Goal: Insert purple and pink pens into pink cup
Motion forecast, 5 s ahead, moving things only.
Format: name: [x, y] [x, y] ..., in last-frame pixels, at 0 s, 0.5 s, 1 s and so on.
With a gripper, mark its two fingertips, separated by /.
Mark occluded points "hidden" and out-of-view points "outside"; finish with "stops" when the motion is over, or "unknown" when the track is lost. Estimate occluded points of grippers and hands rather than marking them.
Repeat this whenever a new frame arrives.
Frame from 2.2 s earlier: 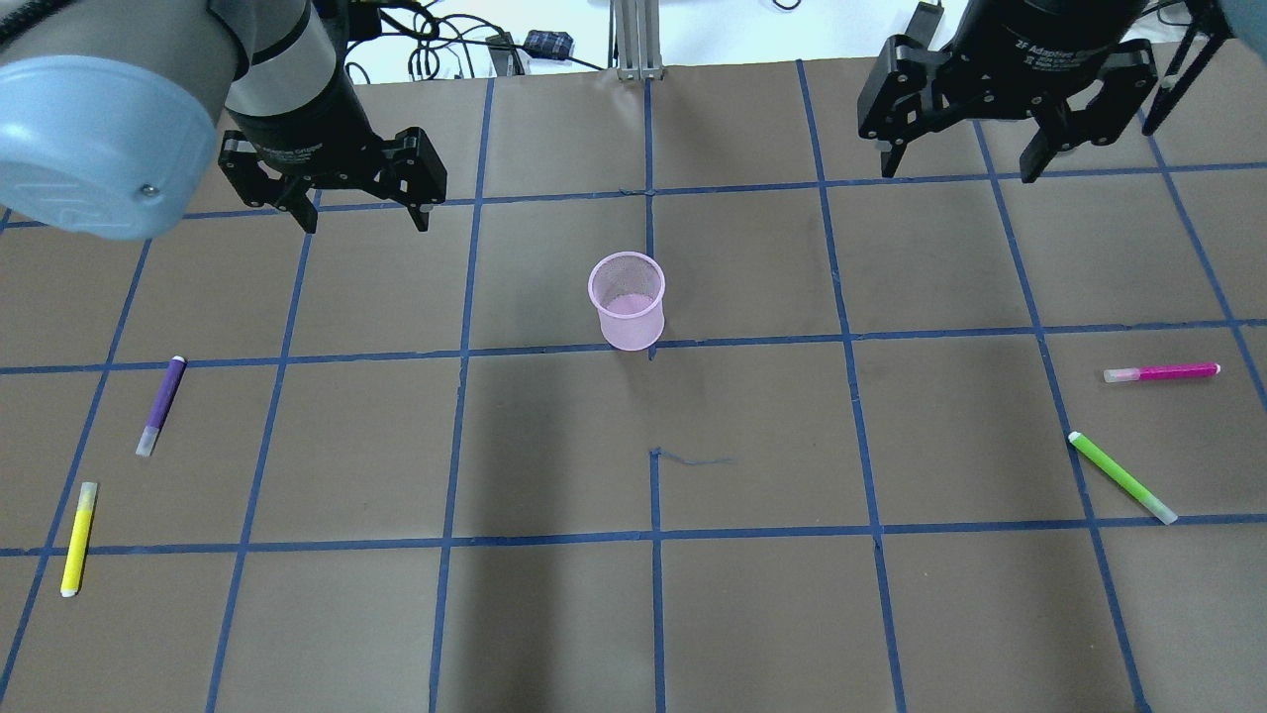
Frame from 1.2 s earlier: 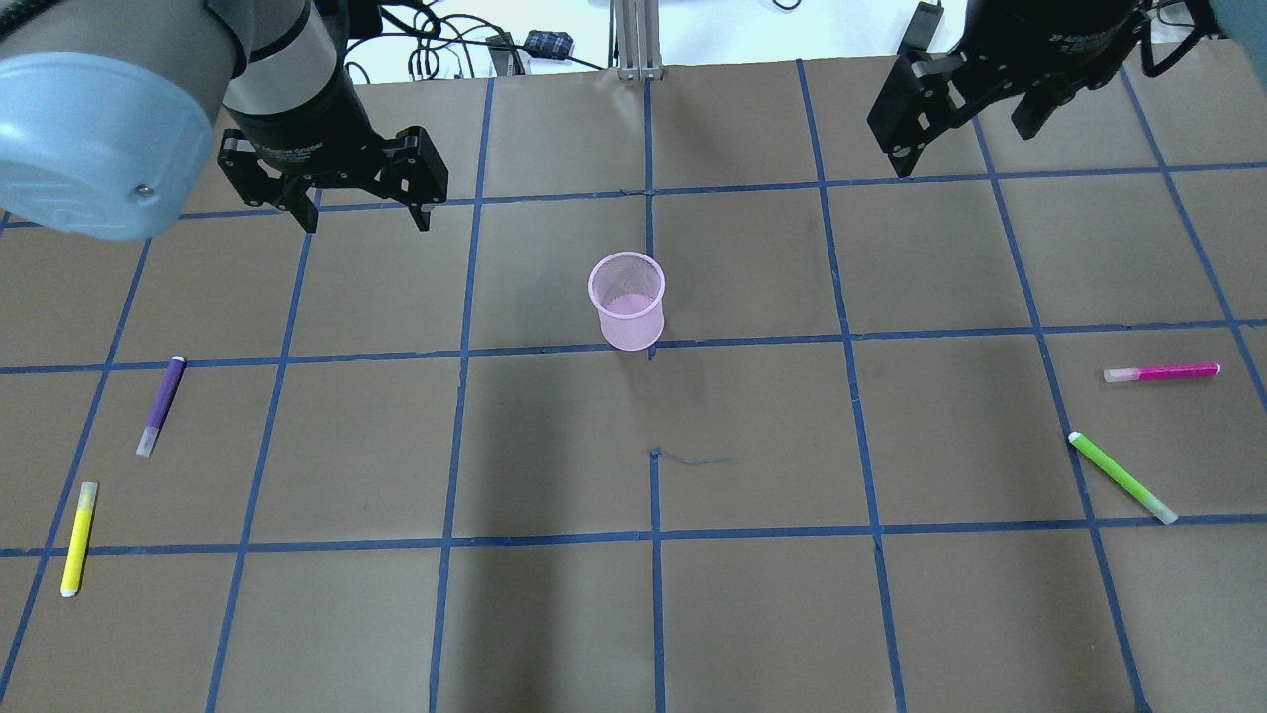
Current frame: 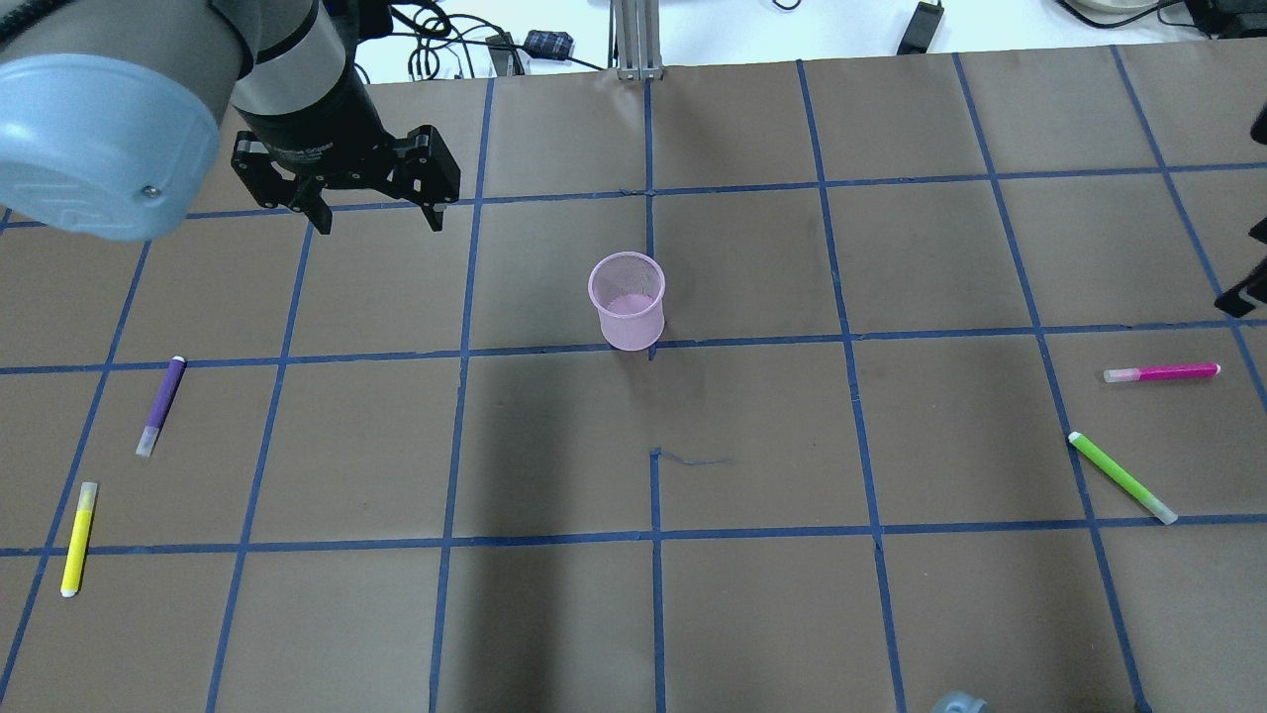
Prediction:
pink pen: [1162, 372] [1162, 372] [1162, 372] [1162, 372] [1163, 374] [1165, 385] [1172, 387] [1170, 345] [1089, 265] [872, 235] [734, 255]
robot's left gripper: [333, 226]/[434, 223] [270, 248]/[365, 243] [185, 295]/[266, 293] [167, 318]/[232, 324] [159, 351]/[216, 363] [157, 362]/[213, 375] [159, 364]/[212, 375] [171, 369]/[213, 378] [176, 370]/[206, 376] [180, 369]/[200, 374] [179, 367]/[190, 370]
robot's right gripper: [1231, 300]/[1265, 234] [1261, 416]/[1250, 338] [1252, 412]/[1222, 340] [1234, 423]/[1197, 356] [1222, 418]/[1192, 361] [1208, 408]/[1193, 376] [1205, 398]/[1199, 384] [1217, 355]/[1212, 340] [1138, 264]/[1134, 248] [897, 236]/[896, 220] [748, 268]/[749, 253]

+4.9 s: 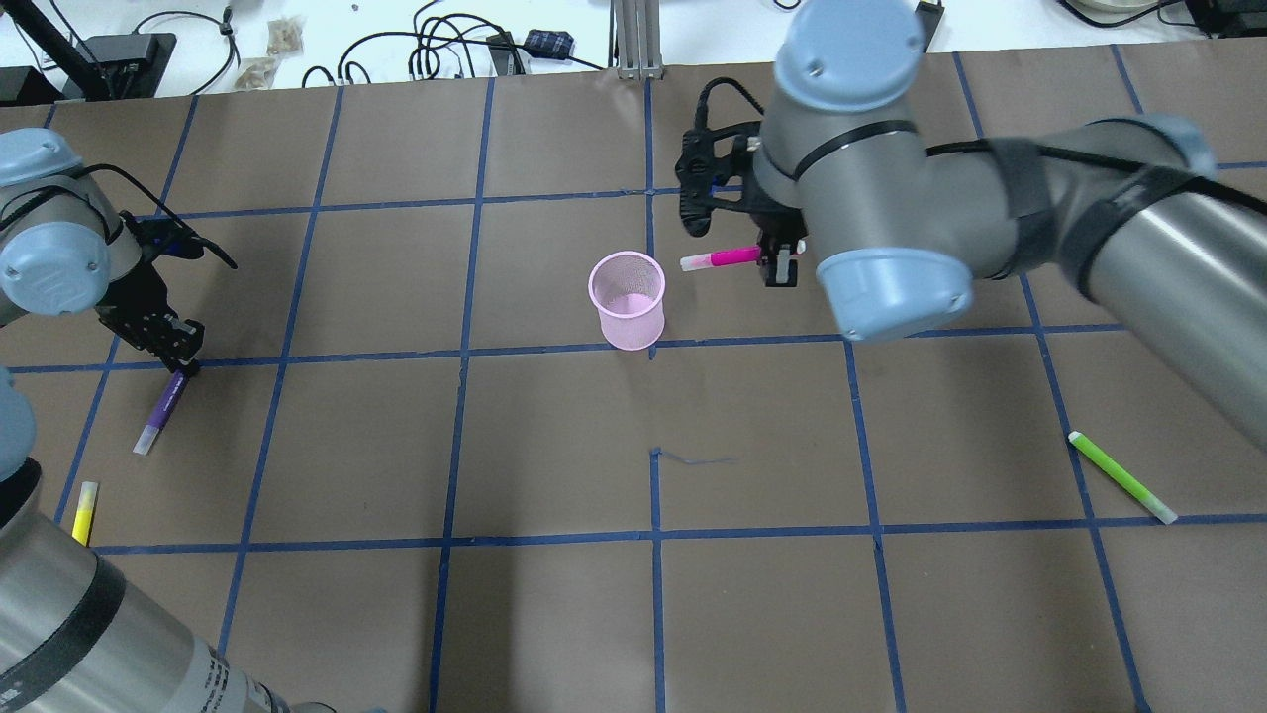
purple pen: [160, 408] [152, 389] [170, 350] [221, 310] [297, 280] [428, 223] [504, 198] [543, 217] [581, 237] [602, 253] [609, 266]
pink pen: [734, 255] hidden hidden hidden [636, 297] stops
robot's left gripper: [181, 369]/[192, 371] [170, 348]/[182, 350] [179, 306]/[191, 308] [232, 264]/[245, 267] [304, 229]/[317, 230] [424, 167]/[438, 167] [511, 130]/[525, 129] [584, 139]/[599, 136] [581, 179]/[595, 177] [580, 204]/[594, 201] [587, 217]/[600, 214]
robot's right gripper: [770, 262]/[770, 247] [705, 267]/[705, 252] [690, 271]/[690, 257] [686, 285]/[685, 247] [696, 277]/[696, 199] [793, 232]/[812, 147] [874, 222]/[931, 145] [857, 201]/[950, 157] [828, 187]/[932, 172] [823, 190]/[927, 179] [836, 207]/[941, 195]

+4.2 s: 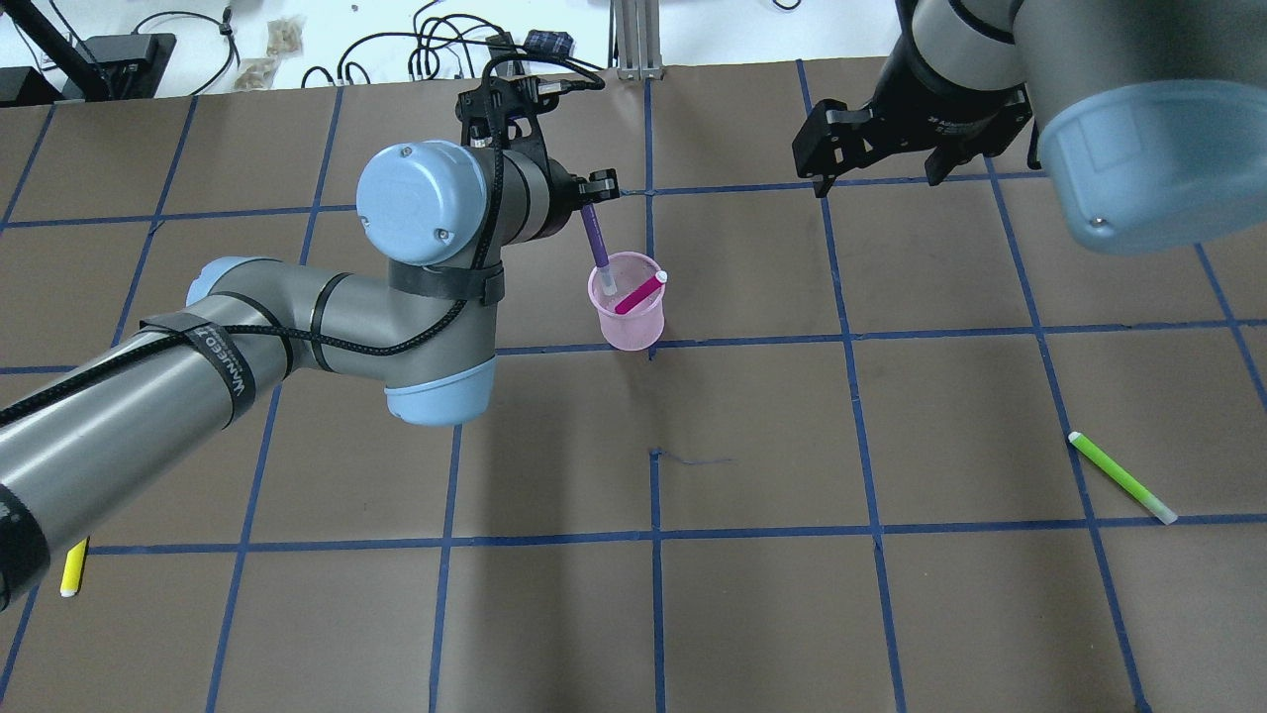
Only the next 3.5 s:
purple pen: [598, 246] [605, 259] [612, 272] [620, 285] stops
robot's left gripper: [578, 193]/[592, 190] [583, 209]/[597, 206] [584, 221]/[605, 216] [555, 211]/[610, 196] [488, 176]/[559, 155] [377, 213]/[461, 208] [282, 231]/[379, 230] [227, 235]/[329, 231]
robot's right gripper: [823, 188]/[927, 177] [826, 192]/[930, 180] [849, 218]/[956, 203] [854, 224]/[961, 208] stops

